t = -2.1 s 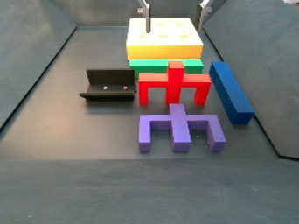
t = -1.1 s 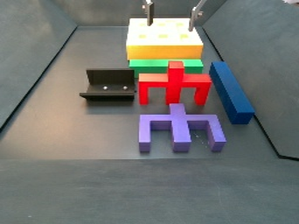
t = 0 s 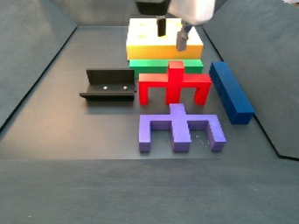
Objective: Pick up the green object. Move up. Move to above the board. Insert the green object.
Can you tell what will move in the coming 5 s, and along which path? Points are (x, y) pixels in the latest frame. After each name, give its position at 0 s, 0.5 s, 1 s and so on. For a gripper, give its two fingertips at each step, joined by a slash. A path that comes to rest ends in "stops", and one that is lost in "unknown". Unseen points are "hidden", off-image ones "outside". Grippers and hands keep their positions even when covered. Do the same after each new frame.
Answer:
green bar: (166, 68) (166, 68) (166, 68) (166, 68) (166, 68) (166, 67) (165, 66) (166, 66) (164, 63) (165, 41) (168, 18)
gripper: (161, 35)/(179, 49) (164, 38)/(172, 51) (167, 47)/(168, 62) (171, 53)/(173, 68) (170, 56)/(172, 72) (167, 62)/(167, 72) (167, 62)/(167, 69) (166, 61)/(167, 68) (165, 60)/(166, 67) (165, 44)/(166, 51) outside

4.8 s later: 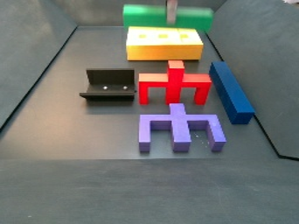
green bar: (168, 18) hidden hidden hidden hidden hidden hidden hidden (176, 1) (178, 7) (177, 16)
gripper: (169, 13)/(170, 18) outside outside outside outside outside outside outside outside (169, 1)/(180, 2) (169, 13)/(180, 13)

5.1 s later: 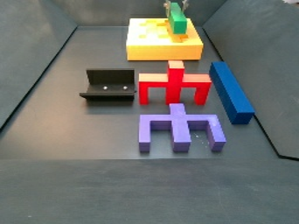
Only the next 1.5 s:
green bar: (177, 17) (175, 23) (174, 25) (175, 26)
gripper: (169, 14)/(180, 15) (166, 19)/(177, 19) (166, 22)/(177, 22) (167, 23)/(178, 23)

